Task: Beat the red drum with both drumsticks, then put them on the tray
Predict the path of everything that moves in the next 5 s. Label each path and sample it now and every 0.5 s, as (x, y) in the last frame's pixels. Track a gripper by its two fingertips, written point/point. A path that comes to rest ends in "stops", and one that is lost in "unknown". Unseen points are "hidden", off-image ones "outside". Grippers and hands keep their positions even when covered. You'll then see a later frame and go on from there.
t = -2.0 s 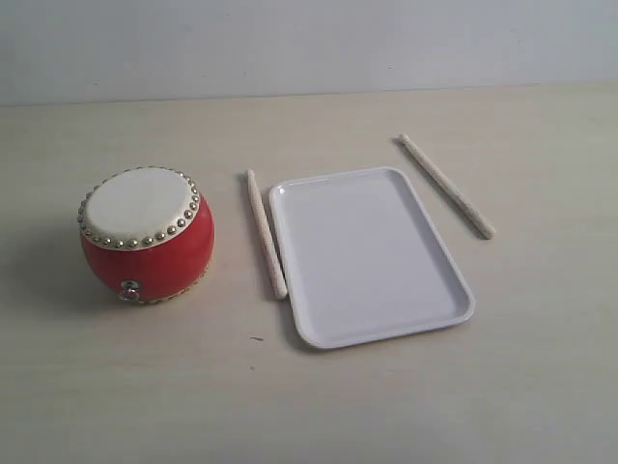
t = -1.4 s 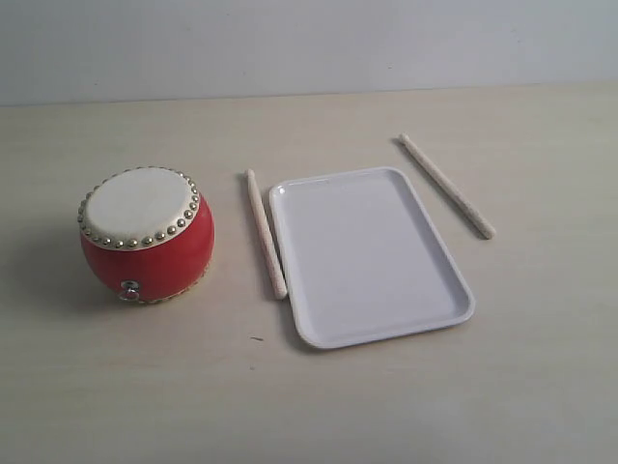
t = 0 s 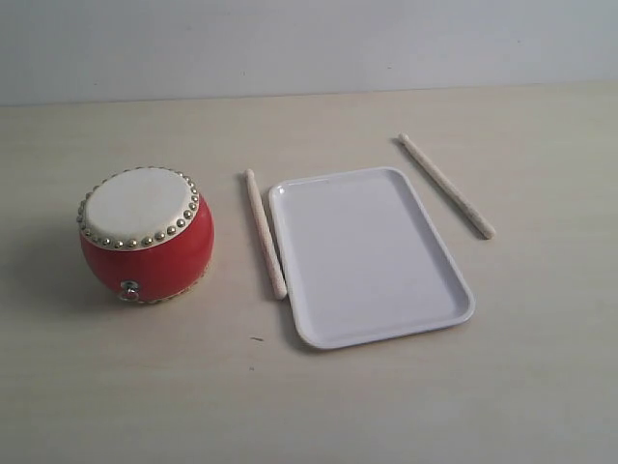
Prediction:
robot's left gripper: outside outside (59, 171)/(59, 171) (89, 140)/(89, 139) (115, 141)/(115, 141) (118, 154)/(118, 153) (117, 157)/(117, 157) (109, 147)/(109, 147) (106, 145)/(106, 145) (50, 119)/(50, 119) (13, 118)/(14, 118)
robot's right gripper: outside outside (553, 142)/(554, 142) (509, 180)/(509, 179) (467, 184)/(493, 176) (453, 178)/(479, 165) (452, 190)/(478, 178) (358, 214)/(385, 203) (257, 238)/(286, 223) (242, 236)/(273, 225) (251, 265)/(282, 254)

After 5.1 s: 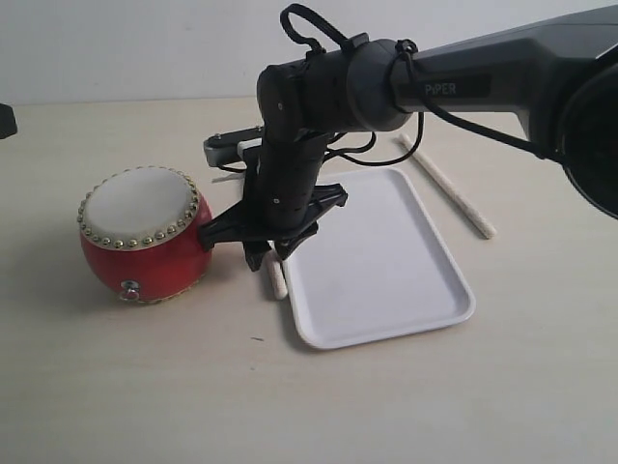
wooden drumstick: (266, 234) (266, 234) (266, 234) (263, 237) (261, 237) (256, 236) (264, 134) (321, 102) (344, 115) (367, 128) (349, 141)
robot's left gripper: (13, 118)/(13, 118) (12, 117)/(13, 117) (11, 116)/(12, 116) (11, 115)/(11, 115) (10, 114)/(10, 114) (10, 113)/(10, 113) (25, 135)/(25, 135) (138, 147)/(139, 147) (230, 210)/(230, 210) (251, 205)/(283, 191) (239, 173)/(276, 147)
robot's right gripper: (251, 266)/(282, 255) (246, 267)/(278, 258) (247, 265)/(280, 256) (251, 275)/(283, 266) (257, 273)/(278, 269) (261, 270)/(276, 267) (271, 177)/(287, 174) (325, 163)/(341, 161) (401, 175)/(417, 176) (360, 150)/(374, 154) (330, 231)/(341, 236)

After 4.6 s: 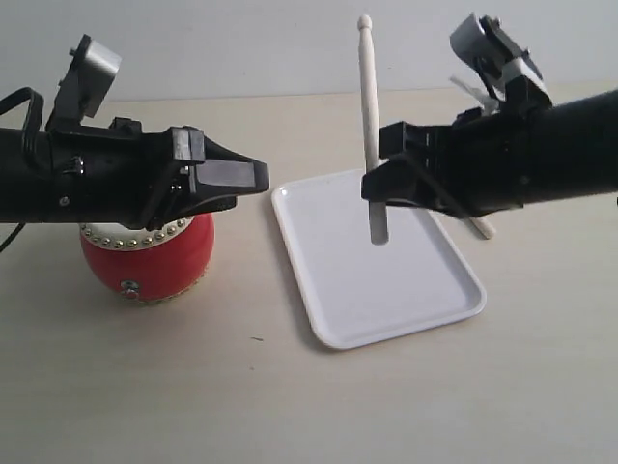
wooden drumstick: (372, 130) (343, 143) (314, 156) (290, 166) (290, 166) (291, 165) (278, 157) (223, 132) (225, 159) (223, 182) (224, 185)
robot's left gripper: (243, 199)/(279, 180) (241, 166)/(277, 138) (267, 190)/(300, 158) (307, 184)/(343, 153) (307, 184)/(343, 152) (303, 193)/(325, 176) (304, 187)/(317, 177) (239, 158)/(249, 147) (238, 194)/(248, 184) (237, 207)/(247, 198) (238, 210)/(248, 201)
robot's right gripper: (360, 188)/(374, 193) (323, 234)/(334, 240) (303, 223)/(313, 230) (279, 223)/(289, 230) (281, 223)/(291, 229) (281, 223)/(292, 229) (277, 219)/(295, 230) (388, 122)/(417, 139) (464, 169)/(498, 160) (445, 199)/(474, 183) (449, 215)/(475, 200)

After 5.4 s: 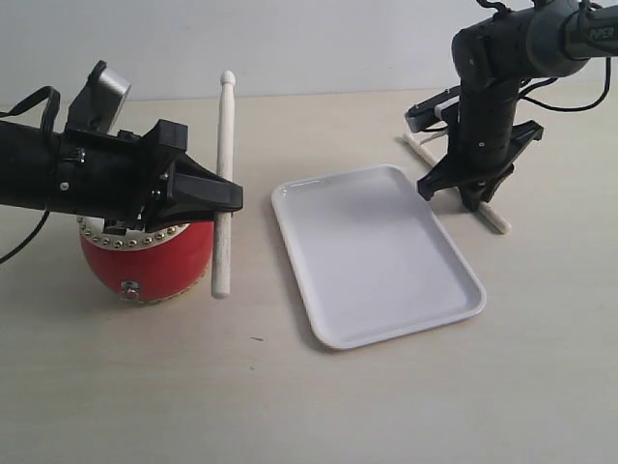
red drum: (147, 235) (147, 235) (147, 235) (147, 235) (147, 235) (147, 235) (147, 235) (147, 235) (147, 235) (150, 230) (159, 219)
wooden drumstick: (224, 185) (84, 241) (0, 278) (1, 284) (2, 290) (9, 288) (28, 266) (47, 280) hidden (48, 312) (32, 286)
wooden drumstick: (457, 184) (387, 192) (333, 197) (304, 197) (274, 197) (239, 195) (236, 199) (236, 197) (234, 198) (211, 108) (214, 143)
robot's left gripper: (237, 211)/(248, 201) outside/(15, 233) outside outside outside outside (16, 295)/(36, 301) outside/(15, 321) outside outside (17, 352)/(35, 359)
robot's right gripper: (471, 206)/(481, 200) (439, 140)/(452, 134) (356, 263)/(366, 249) (324, 267)/(334, 253) (321, 263)/(331, 249) (270, 264)/(281, 252) (274, 228)/(285, 215) (275, 241)/(286, 228) (258, 222)/(269, 209) (256, 253)/(267, 242) (241, 181)/(254, 169)

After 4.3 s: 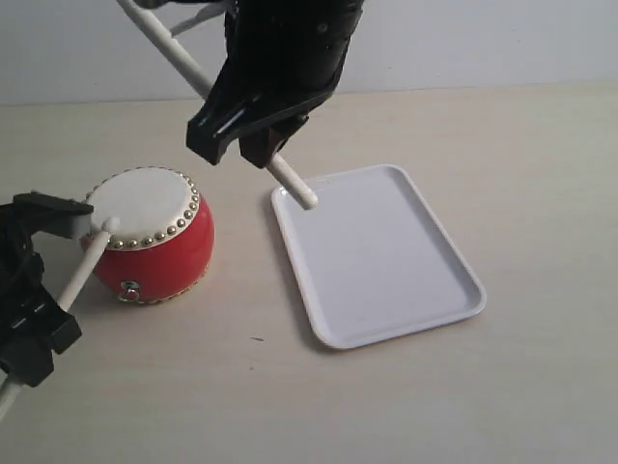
red drum: (147, 235) (155, 224) (164, 213) (169, 206) stops
wooden drumstick: (54, 322) (38, 297) (23, 271) (14, 256) (2, 222) (13, 226) (21, 224) (23, 218) (119, 181) (273, 170) (343, 218)
wooden drumstick: (210, 94) (213, 129) (215, 164) (224, 215) (261, 118) (365, 165) (411, 221) (410, 242) stops
robot's left gripper: (24, 380)/(41, 388) outside (29, 402)/(46, 409) outside outside (24, 287)/(42, 294) (29, 284)/(47, 290) (33, 276)/(51, 282) (140, 240)/(157, 240) (294, 212)/(310, 205) (356, 255)/(372, 247)
robot's right gripper: (253, 159)/(266, 146) (251, 258)/(262, 247) (247, 165)/(260, 152) (269, 297)/(279, 285) (259, 175)/(272, 165) (417, 219)/(430, 216) (417, 270)/(429, 267) (417, 273)/(437, 268) (419, 230)/(442, 224) (463, 195)/(491, 187) (465, 193)/(493, 185)

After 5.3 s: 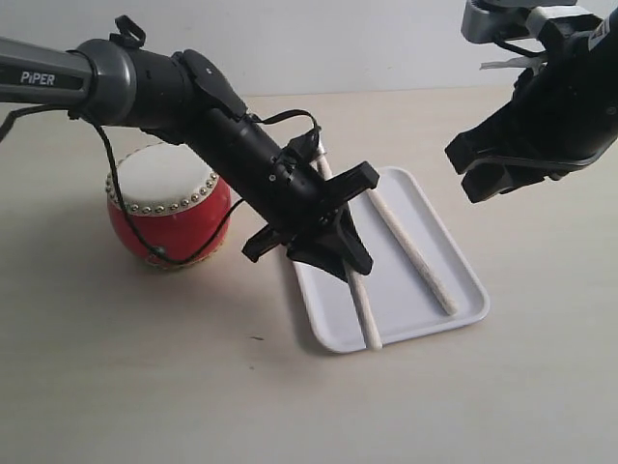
wooden drumstick: (346, 241) (347, 238) (347, 236) (350, 237) (388, 241) (400, 245) (397, 247) (393, 248) (391, 248) stops
wooden drumstick: (409, 246) (409, 246) (409, 246) (409, 246) (420, 244) (427, 241) stops
robot's left gripper: (357, 281)/(373, 273) (362, 279)/(377, 272) (359, 276)/(374, 269) (359, 276)/(374, 269) (352, 280)/(380, 267) (352, 226)/(352, 225) (174, 124)/(174, 124) outside outside outside outside
robot's right gripper: (465, 193)/(493, 185) (465, 193)/(493, 185) (464, 191)/(492, 183) (463, 189)/(491, 181) (463, 187)/(491, 179) (450, 176)/(471, 171) (528, 157)/(528, 157) (556, 156)/(556, 156) stops

